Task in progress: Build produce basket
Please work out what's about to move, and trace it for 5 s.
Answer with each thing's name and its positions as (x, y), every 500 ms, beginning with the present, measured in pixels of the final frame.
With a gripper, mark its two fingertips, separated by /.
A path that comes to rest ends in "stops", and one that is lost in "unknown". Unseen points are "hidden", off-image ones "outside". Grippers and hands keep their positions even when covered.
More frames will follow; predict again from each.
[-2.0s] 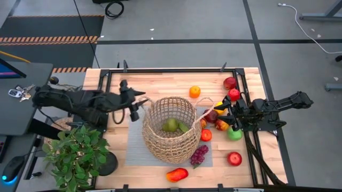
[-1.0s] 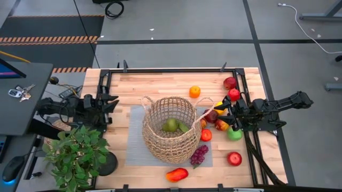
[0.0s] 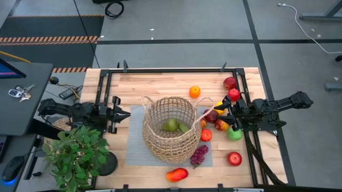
yellow bell pepper: (220, 108) (220, 108) (220, 108) (220, 108) (220, 108) (220, 108) (220, 108) (220, 108) (220, 108) (216, 98) (209, 82)
robot's right gripper: (217, 116)/(214, 108) (219, 96)/(221, 88) (229, 75)/(236, 71) (222, 80)/(228, 76) (219, 95)/(226, 89) (219, 106)/(225, 95) (222, 111)/(221, 99) (222, 112)/(218, 100) (223, 112)/(219, 102) (219, 103)/(219, 92) (211, 79)/(217, 68)

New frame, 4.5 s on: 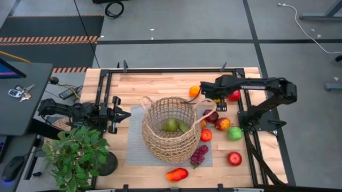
yellow bell pepper: (216, 98) (209, 82) (202, 67) (200, 66) (186, 77) (185, 75) (185, 75) (181, 79) (177, 88) (173, 99) (168, 112)
robot's right gripper: (219, 103)/(219, 92) (211, 79)/(217, 68) (199, 70)/(203, 61) (200, 74)/(200, 61) (186, 86)/(187, 69) (188, 79)/(186, 68) (188, 79)/(185, 69) (182, 84)/(185, 69) (177, 101)/(177, 87) (176, 103)/(177, 91) (169, 119)/(168, 108)

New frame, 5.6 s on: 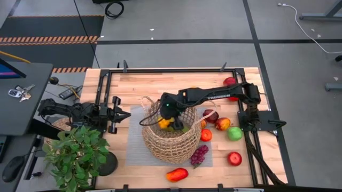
yellow bell pepper: (166, 122) (158, 130) (158, 142) stops
orange bell pepper: (194, 92) hidden (194, 92) (194, 92) (194, 92) (195, 92) (197, 87) (199, 75) (198, 77) (198, 78) (195, 81)
robot's right gripper: (168, 125)/(164, 114) (169, 119)/(166, 105) (177, 91)/(178, 76) (190, 83)/(195, 72) (190, 92)/(195, 82) (191, 96)/(196, 87) (195, 96)/(199, 88) (196, 80)/(201, 71) (193, 71)/(196, 61) (196, 85)/(193, 71) (193, 88)/(191, 73)

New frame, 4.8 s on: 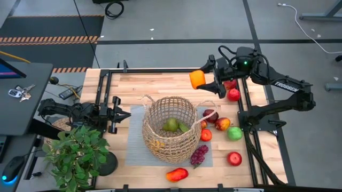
orange bell pepper: (198, 79) (190, 83) (182, 86) (177, 90) (175, 91) (171, 101) (168, 113) (168, 123) (168, 132) (170, 136) (173, 138)
robot's right gripper: (196, 87)/(193, 74) (185, 88)/(187, 72) (182, 88)/(179, 80) (179, 91)/(176, 84) (175, 103)/(172, 88) (167, 105)/(168, 96) (167, 123)/(166, 112) (169, 134)/(166, 123) (172, 139)/(165, 129) (172, 142)/(165, 130) (171, 124)/(166, 111)

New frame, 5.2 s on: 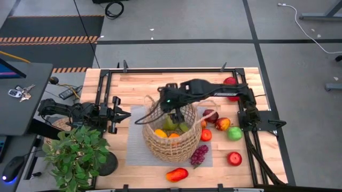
red-orange mango: (177, 175) (177, 175) (177, 175) (177, 175) (177, 175) (177, 175) (177, 175) (177, 174) (176, 174) (176, 168) (184, 150)
robot's right gripper: (169, 114)/(166, 99) (167, 144)/(161, 127) (166, 175)/(161, 158) (178, 182)/(177, 165) (184, 187)/(184, 171) (183, 183)/(182, 168) (184, 178)/(183, 165) (183, 178)/(182, 164) (183, 176)/(182, 166) (183, 173)/(183, 162) (188, 155)/(188, 143)

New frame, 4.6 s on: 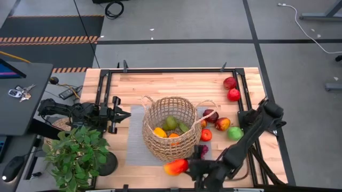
red-orange mango: (176, 167) (186, 145) (192, 131) (193, 115) (189, 110) (185, 109) (181, 106) (174, 102) (165, 107) (162, 114) (163, 117)
robot's right gripper: (182, 170)/(183, 159) (190, 152)/(190, 139) (196, 137)/(196, 124) (194, 123)/(197, 110) (194, 109)/(198, 101) (189, 108)/(192, 101) (188, 107)/(191, 98) (181, 103)/(183, 94) (169, 109)/(168, 101) (170, 120)/(167, 112) (173, 121)/(170, 109)

